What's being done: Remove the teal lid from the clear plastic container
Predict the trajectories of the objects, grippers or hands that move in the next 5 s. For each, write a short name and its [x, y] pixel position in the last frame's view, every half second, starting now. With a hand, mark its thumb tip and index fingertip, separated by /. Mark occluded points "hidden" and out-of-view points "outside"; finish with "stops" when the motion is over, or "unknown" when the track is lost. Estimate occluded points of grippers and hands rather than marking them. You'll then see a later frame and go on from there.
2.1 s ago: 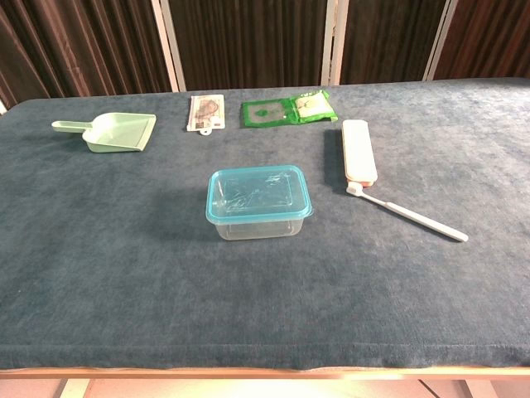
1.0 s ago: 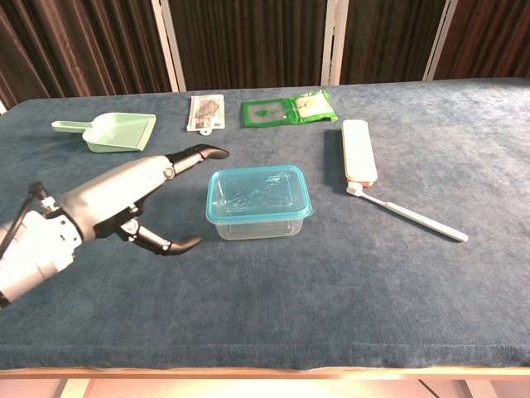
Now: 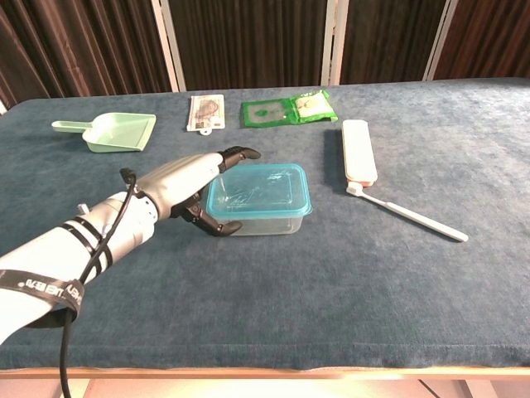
teal plastic lid: [258, 191] [258, 189] [263, 188] [271, 205] [278, 217] [282, 217] [286, 216] [285, 217] stops
clear plastic container: [259, 201] [259, 199] [263, 198] [271, 215] [278, 226] [282, 226] [286, 226] [285, 227] stops
left robot hand: [242, 224]/[260, 156] [245, 225]/[263, 161] [250, 225]/[267, 159] [254, 245]/[277, 173] [261, 258]/[286, 183] [266, 259]/[289, 184] [269, 259]/[293, 184] [268, 260]/[292, 184] stops
right robot hand: outside outside outside outside [489, 206]/[446, 150] [445, 222]/[409, 173] [371, 249]/[346, 211] [340, 247]/[327, 221] [334, 248]/[322, 224] [333, 250]/[320, 223] [329, 248]/[317, 218]

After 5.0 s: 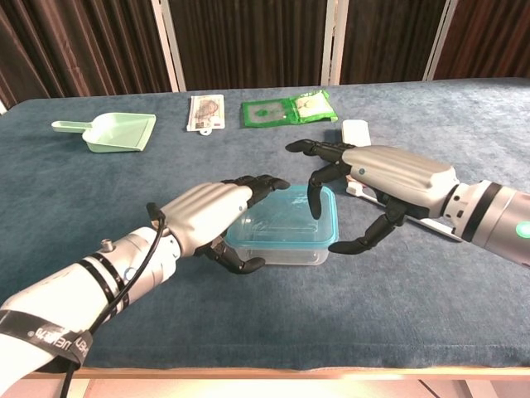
teal plastic lid: [282, 216] [280, 216] [278, 215] [280, 213] [283, 211] [285, 195] [292, 170] [301, 155] [325, 143] [369, 115] [378, 163]
clear plastic container: [282, 226] [280, 226] [280, 227] [283, 231] [285, 235] [289, 233] [295, 229] [298, 229] [308, 254] stops
left robot hand: [265, 261]/[290, 186] [263, 262]/[288, 186] [260, 264]/[286, 188] [260, 268]/[287, 192] [260, 271]/[289, 194] [261, 269]/[290, 185] [265, 265]/[293, 173] [262, 258]/[289, 163] [246, 248]/[277, 157] [191, 217]/[226, 131] [126, 189]/[149, 110]
right robot hand: [329, 248]/[317, 218] [326, 240]/[315, 210] [324, 228]/[314, 197] [321, 213]/[312, 183] [315, 208]/[311, 192] [313, 187]/[313, 179] [317, 158]/[317, 149] [328, 138]/[328, 129] [353, 128]/[352, 116] [395, 105]/[395, 92] [414, 162]/[401, 140]

